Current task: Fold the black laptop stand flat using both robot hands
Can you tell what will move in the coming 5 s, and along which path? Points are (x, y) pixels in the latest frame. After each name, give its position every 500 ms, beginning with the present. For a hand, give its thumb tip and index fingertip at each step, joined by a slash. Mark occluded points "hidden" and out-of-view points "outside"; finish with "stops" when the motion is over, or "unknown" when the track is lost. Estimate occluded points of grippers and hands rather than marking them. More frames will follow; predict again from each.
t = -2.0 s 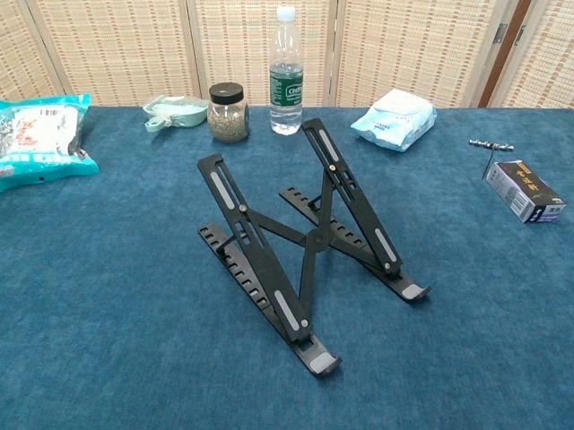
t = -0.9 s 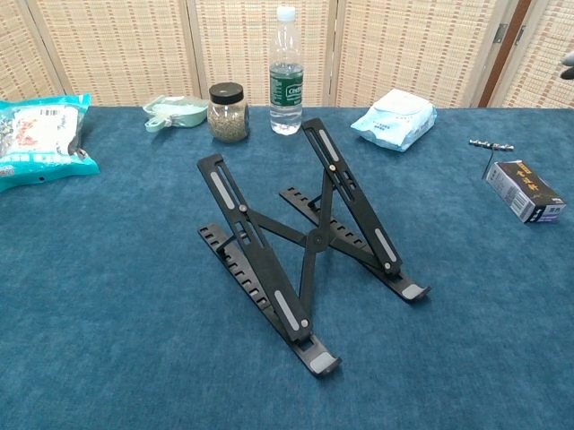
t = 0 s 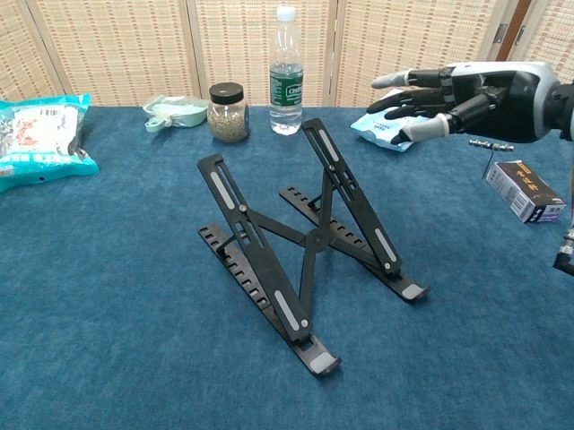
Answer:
black laptop stand: (303, 246) (301, 246) (295, 244) (305, 247) (327, 256) (339, 264) (338, 264) (341, 266) (348, 270) (344, 266) (344, 266)
right robot hand: (393, 141)/(373, 84) (337, 148)/(318, 95) (316, 146)/(293, 101) (366, 159)/(321, 101) (455, 186)/(378, 104) (483, 203)/(400, 109) (453, 202)/(384, 121) (451, 220)/(380, 147) (462, 223)/(389, 154) (477, 169)/(407, 97) (509, 125)/(438, 54)

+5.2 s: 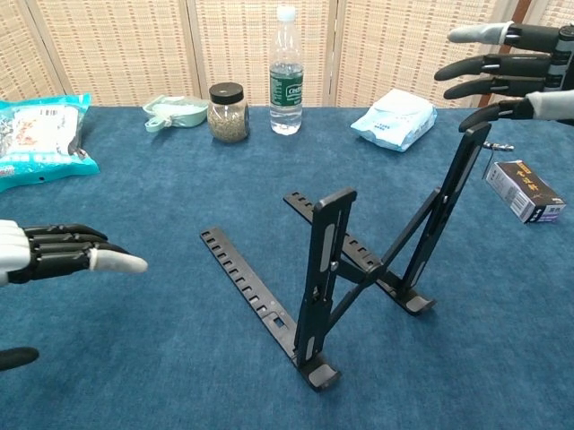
black laptop stand: (344, 266) (344, 266) (344, 266) (345, 268) (350, 274) (349, 275) (347, 274) (332, 268) (307, 268) (303, 289) (303, 289)
left robot hand: (36, 354)/(145, 266) (112, 384)/(222, 311) (167, 389)/(277, 320) (192, 389)/(303, 325) (203, 399)/(316, 335) (185, 374)/(294, 307) (106, 269)/(189, 191) (31, 219)/(105, 135) (5, 198)/(78, 115) (3, 200)/(77, 120) (8, 206)/(82, 129)
right robot hand: (522, 107)/(450, 37) (541, 111)/(466, 39) (563, 107)/(486, 34) (572, 103)/(498, 29) (572, 103)/(505, 27) (566, 111)/(500, 33) (517, 152)/(450, 67) (428, 164)/(373, 85) (368, 156)/(332, 71) (420, 204)/(344, 109) (462, 251)/(369, 178)

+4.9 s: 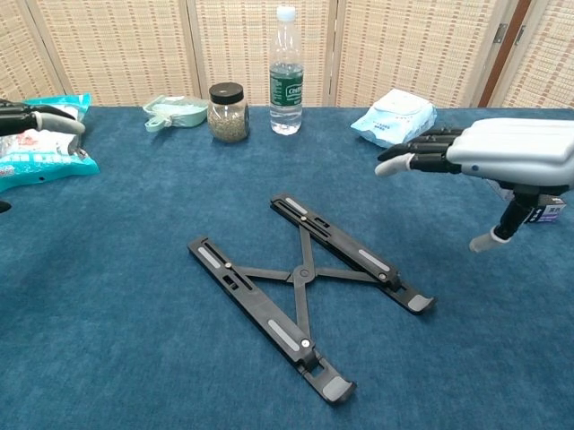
black laptop stand: (303, 289) (303, 289) (289, 290) (255, 293) (229, 295) (228, 295) (228, 295) (228, 295) (228, 295) (228, 295) (223, 294)
left robot hand: (9, 206)/(82, 129) (6, 208)/(79, 131) (8, 209)/(79, 135) (22, 211)/(88, 141) (55, 228)/(115, 164) (71, 251)/(129, 189) (88, 257)/(142, 196) (106, 264)/(156, 204) (118, 264)/(168, 205) (121, 264)/(170, 205) (128, 263)/(176, 204)
right robot hand: (472, 246)/(377, 171) (426, 266)/(338, 199) (387, 277)/(304, 209) (351, 283)/(272, 211) (322, 291)/(246, 215) (324, 289)/(245, 207) (321, 271)/(244, 185) (321, 281)/(242, 201) (306, 278)/(234, 212) (323, 286)/(246, 211) (317, 288)/(236, 211)

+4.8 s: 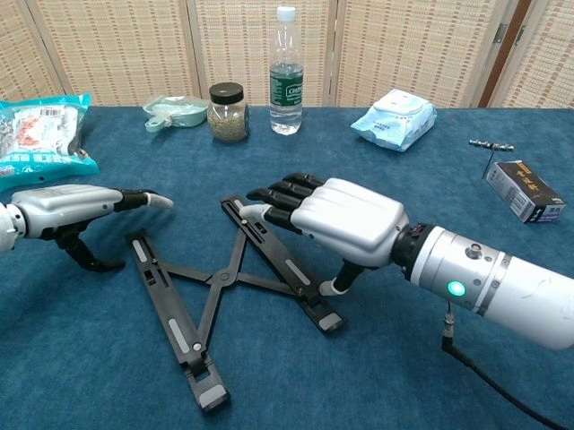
black laptop stand: (226, 295) (219, 294) (217, 288) (216, 280) (216, 275) (215, 279) (215, 279) (215, 279) (210, 281) (206, 281) (198, 282)
left robot hand: (124, 263)/(171, 204) (134, 263)/(184, 204) (143, 265)/(194, 205) (155, 267)/(207, 210) (165, 270)/(222, 214) (137, 250)/(195, 194) (43, 219)/(96, 155) (4, 214)/(52, 145) (2, 216)/(42, 148) (0, 219)/(34, 151) (0, 220)/(27, 151)
right robot hand: (321, 288)/(240, 212) (311, 288)/(231, 208) (302, 288)/(222, 206) (291, 284)/(212, 199) (283, 280)/(205, 193) (289, 277)/(208, 190) (322, 260)/(211, 210) (305, 270)/(193, 244) (281, 279)/(166, 258) (267, 288)/(150, 271) (258, 301)/(138, 288)

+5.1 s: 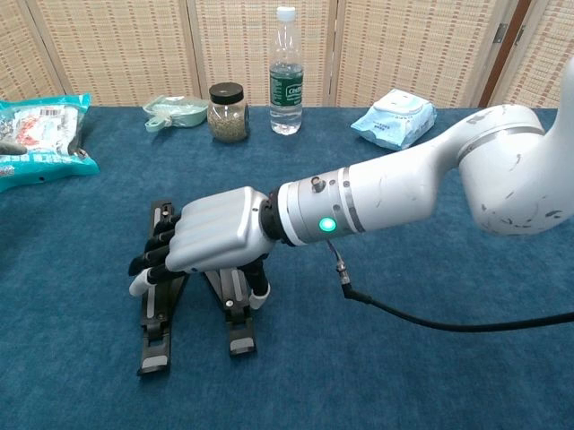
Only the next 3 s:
black laptop stand: (195, 283) (187, 283) (182, 282) (177, 280) (183, 279) stops
left robot hand: (0, 219)/(26, 150) (0, 219)/(24, 150) (0, 218)/(20, 149) (0, 219)/(20, 150) (0, 220)/(22, 152) (0, 216)/(29, 147) (0, 197)/(15, 128)
right robot hand: (253, 305)/(133, 292) (244, 310)/(126, 296) (238, 312)/(119, 296) (219, 307)/(119, 290) (205, 301)/(146, 295) (212, 284)/(117, 265) (343, 201)/(257, 151)

